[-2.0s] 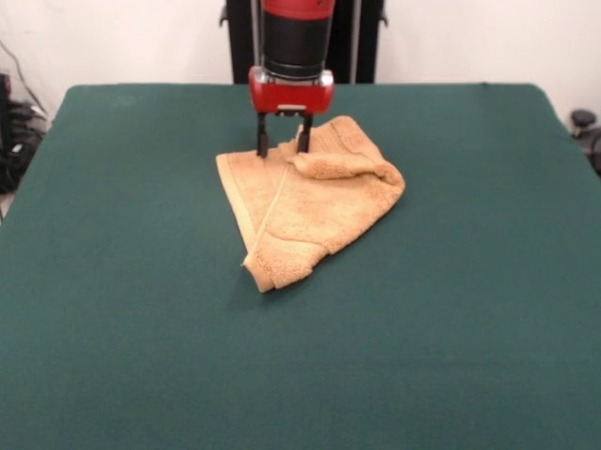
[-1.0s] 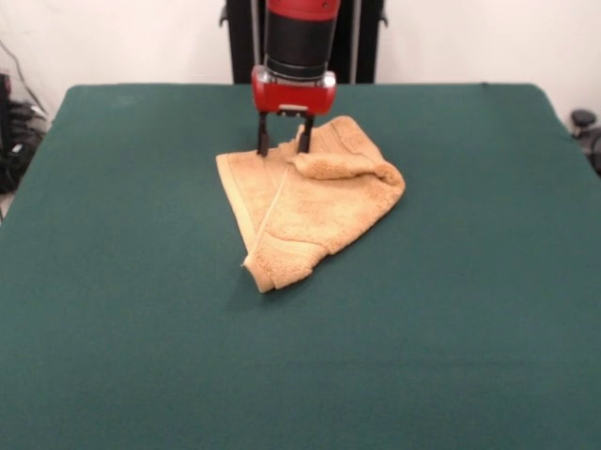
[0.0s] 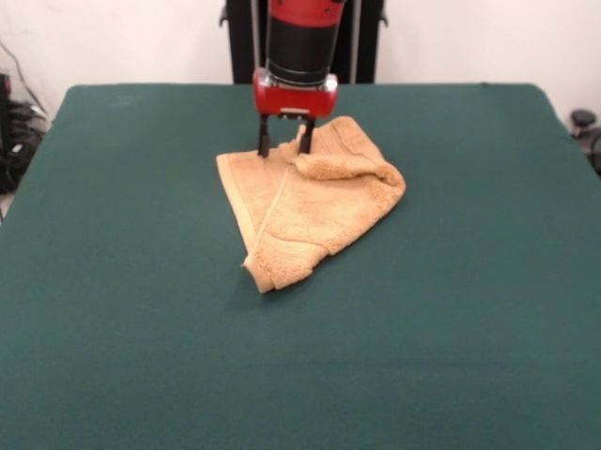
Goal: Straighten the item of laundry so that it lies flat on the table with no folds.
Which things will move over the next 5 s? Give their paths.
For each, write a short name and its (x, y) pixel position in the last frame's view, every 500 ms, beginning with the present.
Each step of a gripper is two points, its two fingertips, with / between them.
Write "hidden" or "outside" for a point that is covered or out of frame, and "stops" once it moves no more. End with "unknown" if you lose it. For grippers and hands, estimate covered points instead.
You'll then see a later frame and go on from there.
gripper: (300, 158)/(271, 156) (300, 158)/(271, 156) (301, 159)/(272, 157) (304, 159)/(275, 157) (328, 162)/(298, 161) (357, 160)/(324, 159) (369, 160)/(335, 159) (375, 163)/(342, 162) (378, 170)/(346, 171) (380, 192)/(349, 192) (379, 196)/(347, 199)

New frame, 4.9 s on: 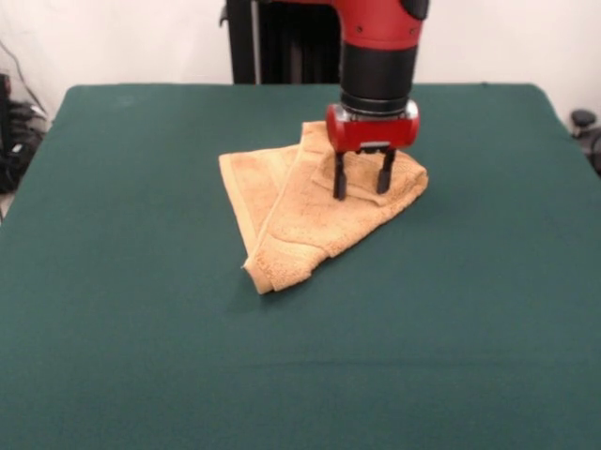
gripper: (379, 196)/(347, 197) (379, 196)/(348, 202) (379, 196)/(348, 203) (380, 194)/(350, 201) (380, 194)/(350, 201) (381, 194)/(351, 201) (375, 196)/(375, 196) (375, 195)/(375, 195) (376, 177)/(376, 177) (372, 156)/(372, 156) (384, 136)/(384, 136)

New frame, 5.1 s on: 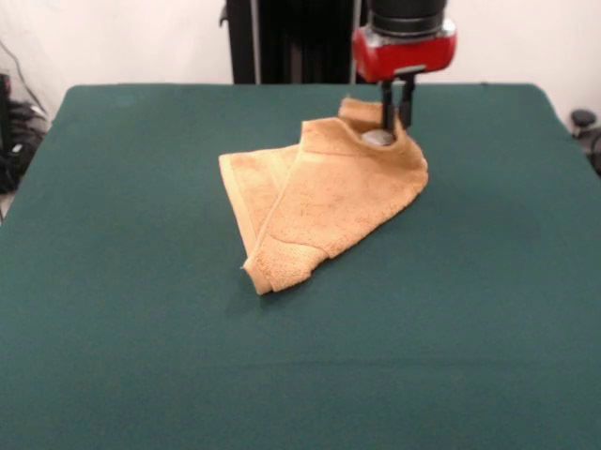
orange towel: (320, 190) (333, 178) (359, 169) (376, 161) (379, 160) (377, 167) (372, 177) stops
gripper: (406, 125)/(406, 125) (445, 106)/(445, 106) (475, 90)/(475, 90) (488, 81)/(488, 81) (487, 80)/(487, 80) (480, 104)/(480, 104) (458, 118)/(458, 118) (452, 128)/(452, 128) stops

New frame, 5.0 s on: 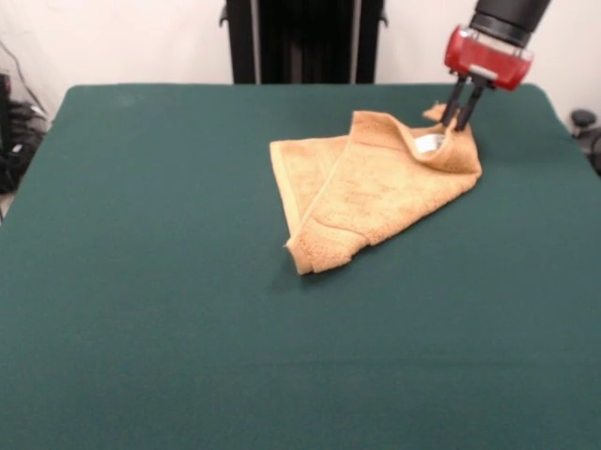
orange towel: (372, 181) (372, 181) (372, 179) (371, 176) (370, 174) (372, 171) (380, 168) (390, 169) (399, 173) (402, 177) (402, 177)
gripper: (450, 128)/(450, 128) (451, 128)/(451, 128) (452, 119)/(452, 119) (448, 105)/(448, 105) (445, 92)/(445, 92) (461, 100)/(461, 100) (493, 120)/(493, 120) (515, 129)/(515, 129) (531, 144)/(531, 144) (552, 164)/(527, 140) (553, 164)/(529, 141)

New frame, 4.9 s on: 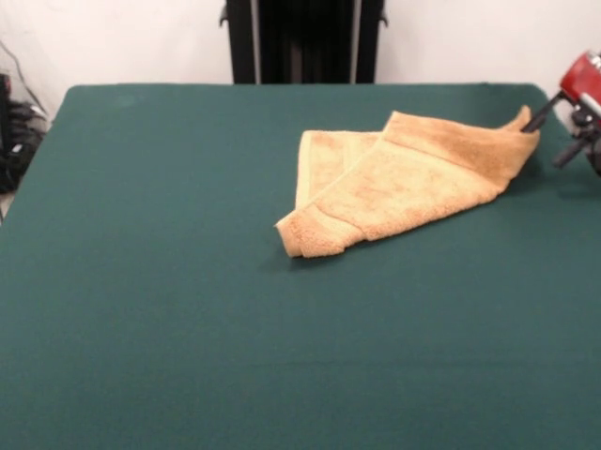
gripper: (553, 164)/(528, 141) (574, 154)/(547, 131) outside outside outside outside outside outside (501, 6)/(462, 10) (496, 35)/(458, 38) (438, 69)/(406, 66)

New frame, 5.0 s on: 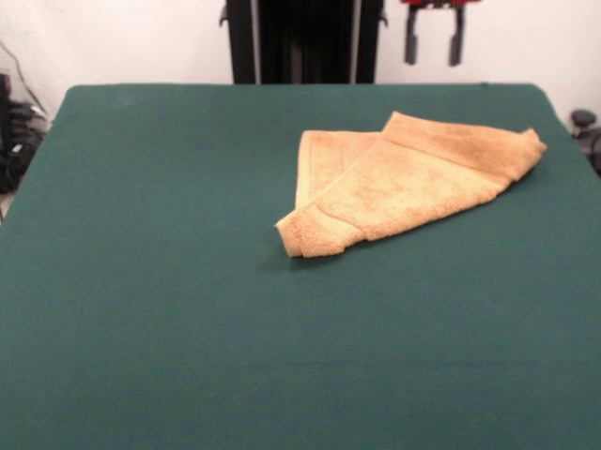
gripper: (444, 66)/(412, 64) (381, 84)/(353, 77) (372, 65)/(343, 57) (374, 28)/(344, 20) (348, 47)/(319, 38) (372, 83)/(343, 77) (388, 106)/(360, 100) (378, 112)/(352, 105) (367, 114)/(342, 107) (365, 105)/(340, 98) (359, 77)/(337, 68)

